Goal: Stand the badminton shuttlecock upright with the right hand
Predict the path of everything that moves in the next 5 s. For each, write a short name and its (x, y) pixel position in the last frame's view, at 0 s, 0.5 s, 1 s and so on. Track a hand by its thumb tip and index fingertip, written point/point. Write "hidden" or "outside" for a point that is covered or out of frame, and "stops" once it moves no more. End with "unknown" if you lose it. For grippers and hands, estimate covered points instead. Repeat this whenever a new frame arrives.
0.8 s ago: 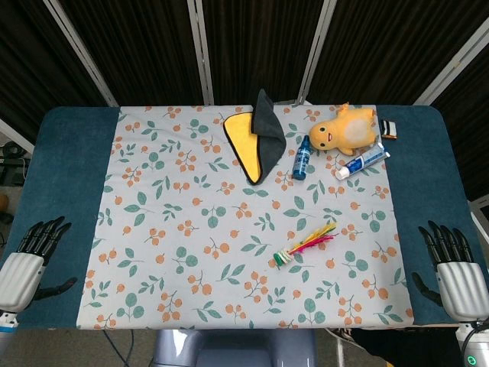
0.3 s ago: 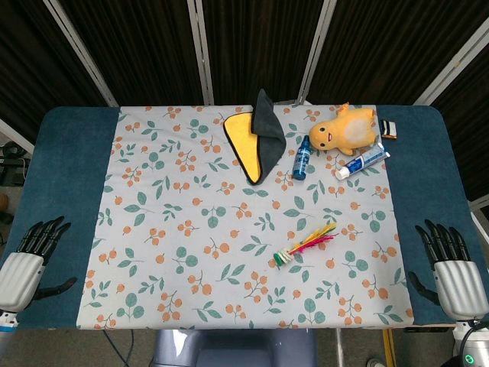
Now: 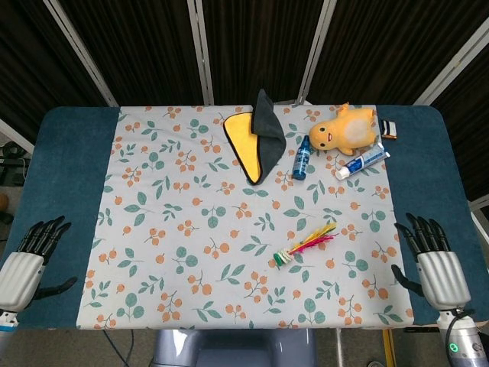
colorful feather shuttlecock: (304, 245) (304, 245) (304, 245) (304, 245) (305, 246) (305, 247) (306, 246) (318, 236) (329, 231) (340, 227) (345, 225)
right robot hand: (393, 265)/(395, 223) (342, 251)/(339, 227) (321, 240)/(317, 222) (320, 236)/(319, 223) (324, 235)/(324, 226) (325, 235)/(325, 229) (326, 233)/(327, 227) (336, 225)/(336, 218) (343, 223)/(344, 217) (349, 221)/(351, 216) (355, 220)/(356, 215)

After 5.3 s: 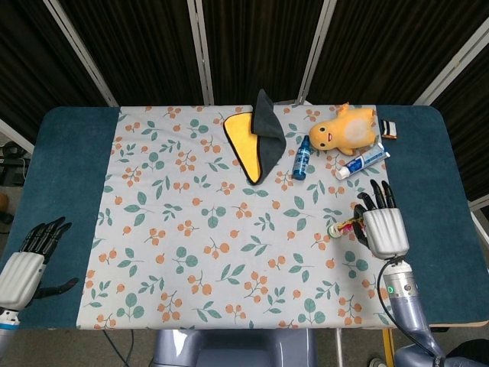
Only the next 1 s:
right robot hand: (355, 222)/(356, 218) (346, 232)/(342, 191) (376, 245)/(380, 201)

